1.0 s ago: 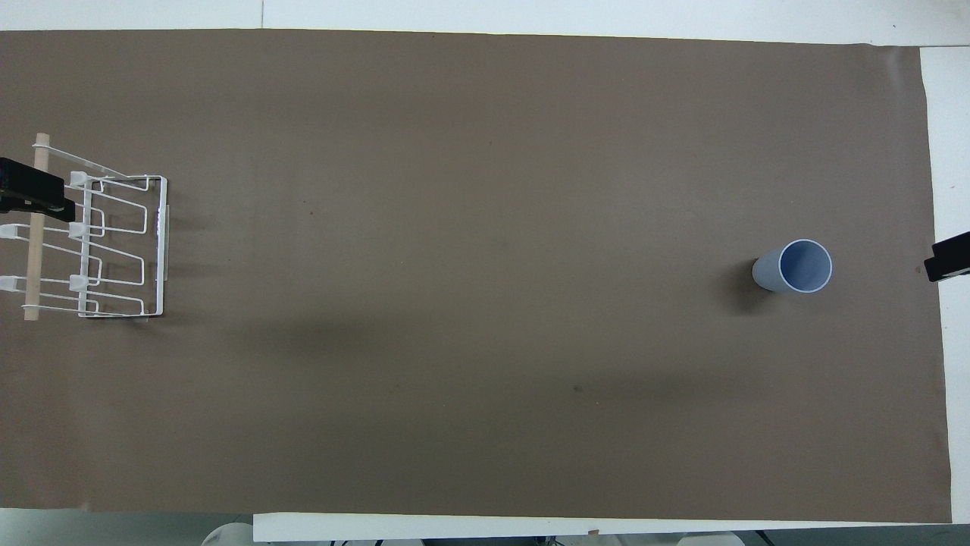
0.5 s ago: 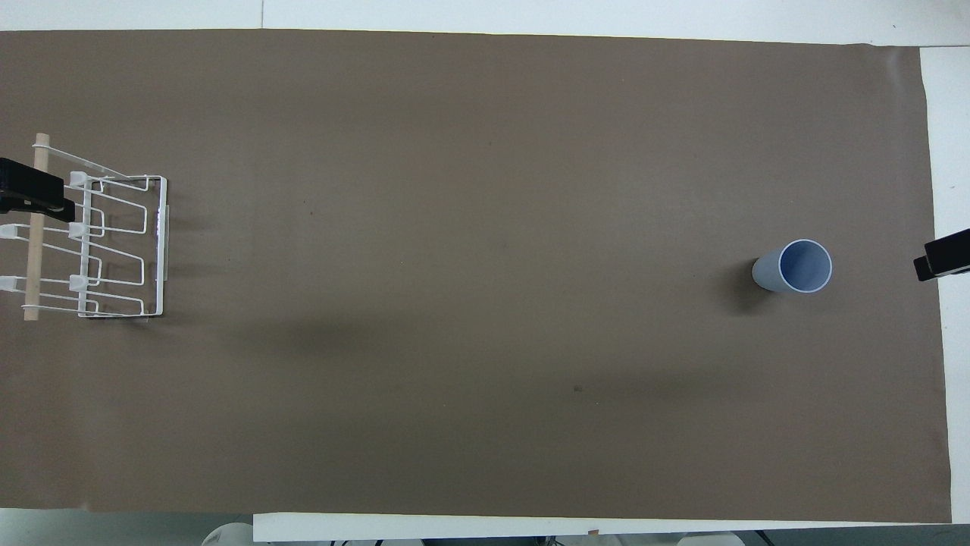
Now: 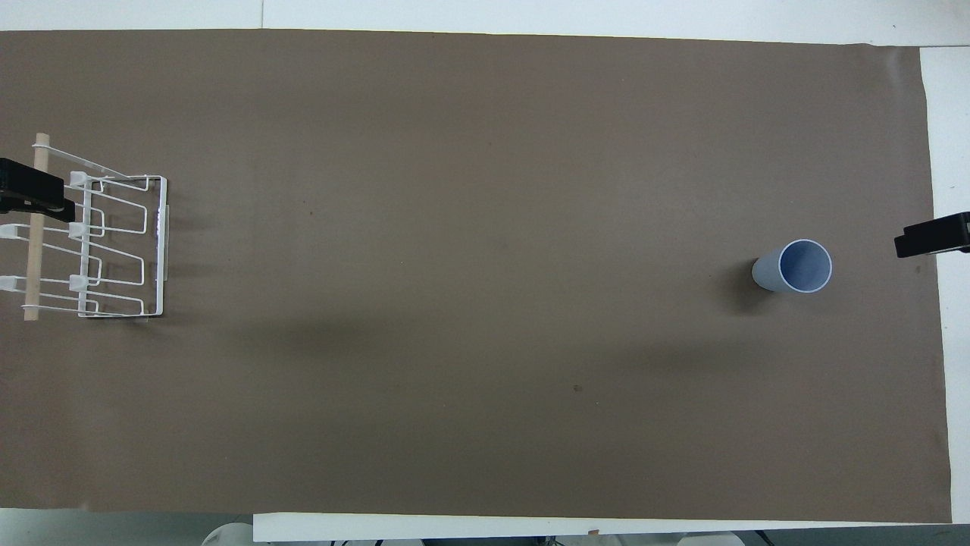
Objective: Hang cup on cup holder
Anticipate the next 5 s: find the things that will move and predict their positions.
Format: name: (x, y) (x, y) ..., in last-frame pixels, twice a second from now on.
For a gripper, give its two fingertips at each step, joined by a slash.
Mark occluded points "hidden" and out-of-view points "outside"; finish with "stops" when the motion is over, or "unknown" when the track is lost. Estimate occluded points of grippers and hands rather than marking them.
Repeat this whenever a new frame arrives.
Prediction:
light blue cup: (793, 267) (793, 267) (793, 267) (790, 266) (737, 246) (617, 231) (496, 224) (408, 228) (373, 243) stops
robot's left gripper: (65, 211)/outside (65, 211)/outside (65, 211)/outside (66, 213)/outside (78, 227)/outside (125, 186)/(61, 235) (203, 136)/(182, 223) (315, 164)/(308, 253) (362, 199)/(354, 278) (364, 215)/(359, 282) (365, 220)/(360, 277)
robot's right gripper: outside/(903, 246) (882, 240)/(820, 248) (847, 249)/(798, 259) (813, 261)/(799, 264) (775, 247)/(773, 248) (629, 237)/(627, 237) (505, 234)/(503, 232) (422, 243)/(420, 242) (382, 264)/(380, 262) stops

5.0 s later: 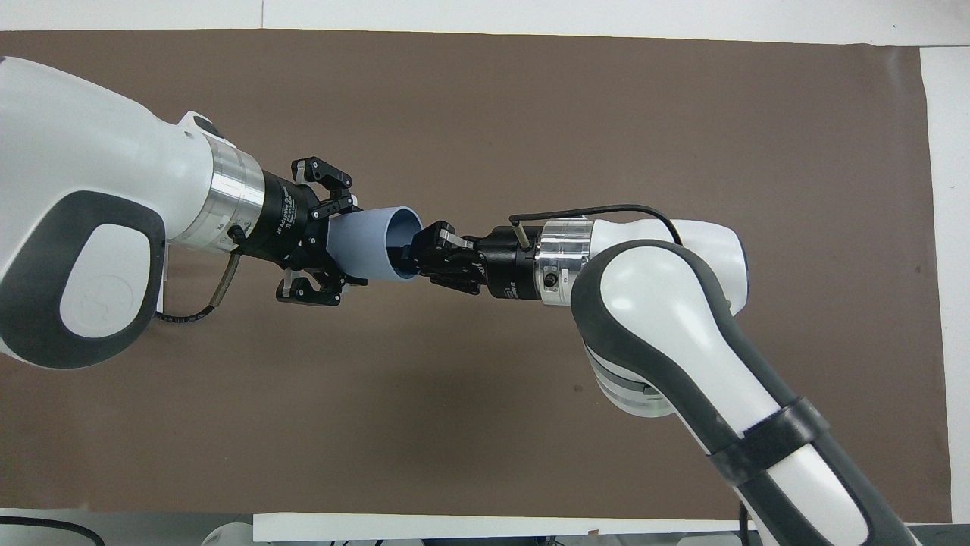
light blue cup: (371, 244) (361, 235) (280, 243) hidden (60, 144) (53, 147) (55, 152) hidden hidden (109, 188) (109, 188)
robot's left gripper: (365, 220)/(360, 277) (351, 211)/(347, 268) (257, 210)/(243, 263) (123, 183)/(92, 231) (57, 121)/(24, 167) (43, 125)/(18, 170) (46, 131)/(22, 176) (65, 120)/(25, 167) (46, 105)/(3, 158) (36, 122)/outside (72, 165)/(2, 206)
robot's right gripper: (386, 261)/(384, 259) (456, 207)/(438, 178) (619, 200)/(589, 175) (820, 213)/(768, 210) outside/(904, 214) outside/(960, 245) outside/(914, 256) outside/(912, 262) outside/(900, 262) outside/(895, 262) outside/(892, 262)

